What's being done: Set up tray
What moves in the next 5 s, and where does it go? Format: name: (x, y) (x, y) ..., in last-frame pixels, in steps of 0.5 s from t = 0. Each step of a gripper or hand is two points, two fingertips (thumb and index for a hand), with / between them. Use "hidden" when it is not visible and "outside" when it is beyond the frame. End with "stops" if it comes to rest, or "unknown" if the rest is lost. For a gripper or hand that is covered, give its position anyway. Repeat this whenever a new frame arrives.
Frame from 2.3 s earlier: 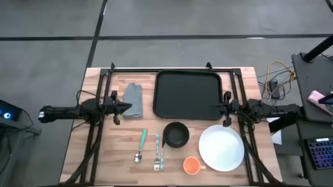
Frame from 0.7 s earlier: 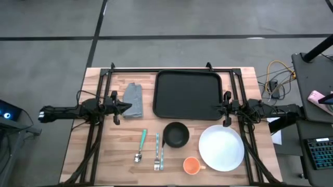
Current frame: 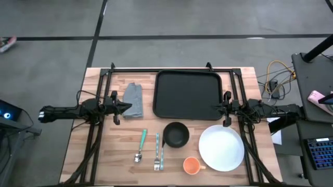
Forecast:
right gripper: (211, 106)/(211, 108) (211, 106)/(211, 107) (212, 102)/(212, 103) (211, 100)/(211, 101) (207, 104)/(208, 107) (204, 120)/(206, 125) (202, 147)/(204, 153) (199, 161)/(202, 168) (198, 164)/(201, 170) stops
passerby's hand: outside outside outside outside (60, 24)/(57, 30) (106, 20)/(103, 26) (153, 18)/(150, 24) (188, 18)/(184, 23) (227, 19)/(223, 25) (270, 17)/(265, 23) (295, 11)/(290, 17)

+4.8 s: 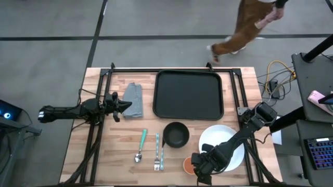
orange mug: (193, 166) (191, 163) (184, 152) (174, 126) (172, 97) (168, 78) (166, 69) (165, 72) (167, 76) stops
right gripper: (200, 167)/(200, 169) (198, 164)/(199, 166) (192, 153)/(193, 155) (183, 127)/(183, 129) (179, 97)/(179, 99) (175, 80)/(175, 82) (172, 72)/(171, 74) (172, 75)/(171, 77) (173, 79)/(171, 82) stops
passerby's hand: (283, 13)/(278, 19) (312, 8)/(308, 14) (330, 5)/(326, 10) outside outside outside outside outside outside outside outside

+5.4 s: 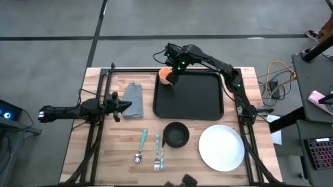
white plate: (222, 148) (222, 148) (222, 148) (222, 148) (222, 148) (222, 146) (222, 146) (222, 146) (221, 145) (219, 145) (212, 137)
right gripper: (175, 76)/(171, 83) (184, 87)/(183, 94) (198, 120)/(196, 127) (207, 148)/(203, 155) (214, 163)/(212, 170) (216, 162)/(214, 169) (216, 162)/(214, 169) (216, 162)/(214, 168) (216, 164)/(215, 167) (215, 164)/(215, 166) (210, 156)/(210, 158)

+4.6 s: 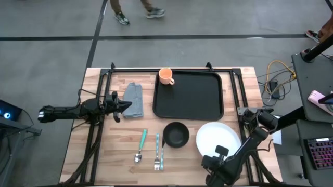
white plate: (219, 144) (210, 135) (203, 115) (201, 108) (198, 103) (195, 100) (191, 97) (189, 96) stops
right gripper: (215, 164)/(214, 166) (209, 154)/(209, 156) (201, 135)/(201, 137) (200, 126)/(200, 128) (198, 120)/(198, 122) (196, 116)/(196, 118) (193, 112)/(193, 114) (191, 110)/(191, 113) (190, 110)/(190, 114) (189, 108)/(189, 115) (187, 116)/(188, 124)

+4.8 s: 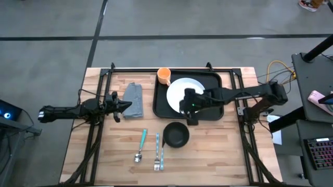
black bowl: (176, 135) (176, 135) (176, 135) (178, 132) (179, 124) (180, 111) (182, 104) (184, 97) (186, 93) stops
right gripper: (188, 106)/(188, 114) (185, 131)/(187, 138) (182, 140)/(185, 146) (184, 139)/(185, 143) (184, 133)/(185, 135) (184, 121)/(184, 122) (186, 113)/(186, 115) (187, 106)/(187, 107) (188, 101)/(188, 103) (187, 100)/(188, 104) (185, 96)/(186, 103)

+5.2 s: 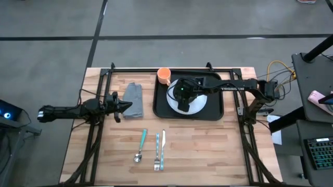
gray cloth napkin: (133, 101) (133, 101) (133, 101) (133, 101) (133, 101) (133, 101) (133, 101) (133, 101) (136, 100) (142, 100) (149, 99)
left gripper: (133, 104)/(133, 103) (133, 104)/(133, 103) (134, 107)/(134, 104) (137, 110)/(137, 103) (139, 111)/(138, 104) (136, 114)/(136, 106) (134, 116)/(134, 108) (133, 115)/(133, 110) (137, 110)/(137, 109) (144, 105)/(144, 103) (151, 98)/(151, 96)
right gripper: (184, 94)/(185, 101) (181, 99)/(181, 107) (178, 105)/(179, 113) (189, 106)/(190, 111) (206, 106)/(207, 108) (214, 106)/(214, 107) (215, 106)/(215, 107) (218, 103)/(218, 104) (220, 100)/(220, 101) stops

